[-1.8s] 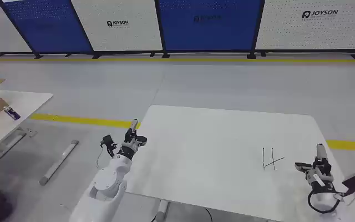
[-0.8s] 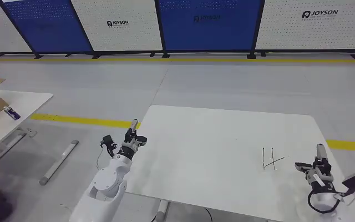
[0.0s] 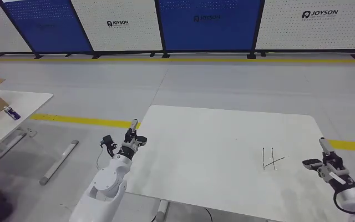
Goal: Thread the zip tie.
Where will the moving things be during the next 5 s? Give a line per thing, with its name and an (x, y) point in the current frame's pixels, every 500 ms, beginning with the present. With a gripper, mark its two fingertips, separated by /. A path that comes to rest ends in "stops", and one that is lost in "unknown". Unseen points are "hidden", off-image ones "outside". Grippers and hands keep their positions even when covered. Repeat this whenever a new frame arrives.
robot's right gripper: (322, 138)/(306, 160) (321, 137)/(306, 158) (312, 138)/(309, 162) (311, 138)/(309, 162) (306, 137)/(307, 159) (293, 138)/(301, 164) (291, 139)/(300, 163) (290, 151)/(297, 164) (286, 150)/(294, 163) (274, 149)/(286, 164) (274, 150)/(286, 165)

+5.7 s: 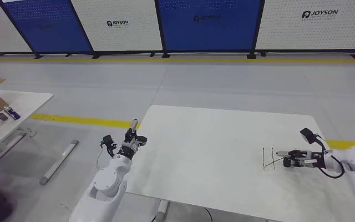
black zip tie: (274, 162) (274, 162) (274, 162) (276, 160) (279, 157) (280, 153) (271, 146) (256, 145) (242, 141) (231, 144) (224, 143)
robot's left gripper: (143, 137)/(136, 118) (143, 137)/(136, 118) (143, 137)/(136, 118) (143, 137)/(136, 118) (143, 137)/(136, 118) (143, 137)/(136, 118) (156, 130)/(149, 112) (166, 132)/(161, 113) (192, 141)/(194, 125) (202, 147)/(209, 132) (205, 152)/(212, 135)
robot's right gripper: (276, 153)/(283, 162) (278, 154)/(283, 161) (278, 155)/(282, 159) (280, 157)/(280, 157) (285, 150)/(285, 150) (289, 147)/(289, 147) (277, 140)/(277, 140) (268, 140)/(268, 140) (248, 135)/(248, 135) (240, 139)/(240, 140) (235, 139)/(234, 139)

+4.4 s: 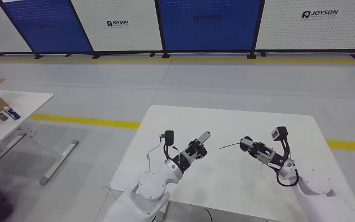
black zip tie: (232, 145) (225, 143) (220, 144) (217, 145) stops
robot's left gripper: (203, 147)/(209, 132) (205, 152)/(211, 135) (208, 154)/(215, 137) (213, 155)/(218, 136) (212, 148)/(217, 131) (212, 148)/(217, 134) (217, 142)/(218, 138) (218, 141)/(219, 140) (216, 147)/(220, 137) (219, 141)/(219, 141) (218, 141)/(218, 141)
robot's right gripper: (240, 139)/(240, 140) (235, 138)/(235, 138) (232, 139)/(232, 139) (225, 141)/(225, 141) stops

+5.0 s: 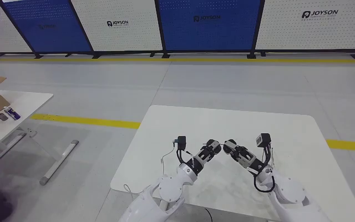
black zip tie: (215, 144) (215, 145) (209, 142) (202, 138) (197, 137) (194, 124) (193, 123) (195, 136) (196, 139) (196, 127) (197, 122)
robot's left gripper: (218, 141)/(218, 141) (220, 143)/(220, 143) (205, 139)/(205, 139) (207, 139)/(207, 139) (201, 134)/(201, 134) (201, 125)/(201, 125) (195, 114)/(195, 114) (200, 139)/(200, 139) (203, 141)/(203, 140) (199, 113)/(199, 113) (202, 118)/(202, 118)
robot's right gripper: (224, 142)/(224, 142) (228, 138)/(224, 146) (247, 142)/(234, 156) stops

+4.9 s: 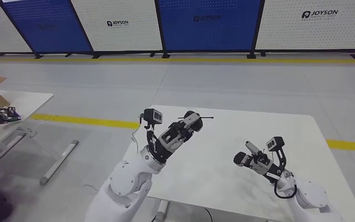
black zip tie: (196, 118) (204, 139) (209, 147) (208, 147) (206, 144) stops
robot's left gripper: (199, 114)/(199, 113) (207, 136)/(207, 136) (212, 144)/(212, 144) (212, 144)/(212, 144) (210, 142)/(210, 142) stops
robot's right gripper: (247, 142)/(234, 156) (247, 142)/(234, 156) (247, 142)/(234, 156) (247, 142)/(234, 156) (248, 142)/(235, 155) (243, 147)/(247, 154) (242, 148)/(246, 155) (246, 171)/(261, 166) (245, 167)/(260, 162) (248, 162)/(268, 156) (248, 162)/(268, 156)

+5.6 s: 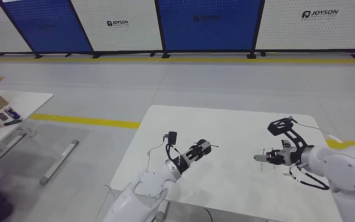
robot's right gripper: (254, 159)/(282, 148) (259, 156)/(291, 142) (263, 154)/(295, 134) (263, 158)/(288, 133) (263, 158)/(289, 136) (256, 159)/(283, 148) (250, 157)/(276, 151) (248, 157)/(276, 152) (248, 151)/(277, 153) (248, 149)/(277, 155) (253, 151)/(276, 156)

